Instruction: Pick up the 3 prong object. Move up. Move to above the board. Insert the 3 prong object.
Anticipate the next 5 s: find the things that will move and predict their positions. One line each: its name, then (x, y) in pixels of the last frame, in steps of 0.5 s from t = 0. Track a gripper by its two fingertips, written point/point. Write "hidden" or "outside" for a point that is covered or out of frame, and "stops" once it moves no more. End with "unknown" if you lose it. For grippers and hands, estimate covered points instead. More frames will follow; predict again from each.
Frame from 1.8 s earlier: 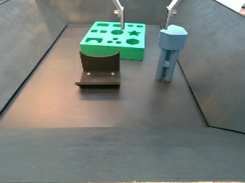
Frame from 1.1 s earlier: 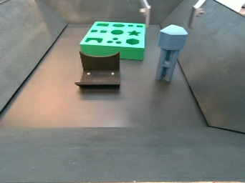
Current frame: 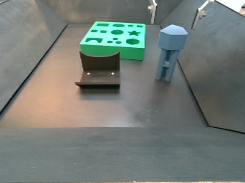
blue three-prong object: (170, 50) (170, 50) (170, 50) (169, 50) (168, 49) (167, 48) (167, 39) (162, 21) (150, 7) (142, 1) (141, 0)
gripper: (155, 23)/(190, 28) (155, 24)/(189, 31) (158, 29)/(188, 37) (160, 37)/(178, 43) (165, 37)/(177, 41) (162, 37)/(175, 41) (164, 25)/(177, 29) (157, 2)/(172, 6) outside outside outside

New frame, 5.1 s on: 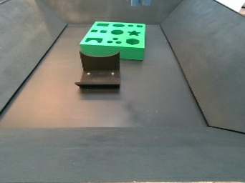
blue three-prong object: (141, 0) (138, 0) hidden (134, 0) (129, 1) (123, 1) (120, 3) (117, 9) (113, 15) (113, 17) (113, 18)
gripper: outside outside outside outside outside outside outside outside outside (106, 2)/(116, 5) (107, 3)/(116, 5)

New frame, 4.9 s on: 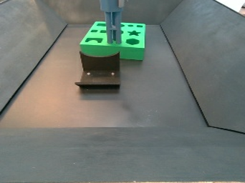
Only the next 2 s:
blue three-prong object: (113, 18) (113, 19) (113, 20) (113, 23) (112, 28)
gripper: (107, 3)/(116, 5) (107, 3)/(116, 5) (106, 2)/(116, 5) (108, 6)/(118, 9) (107, 17)/(115, 20)

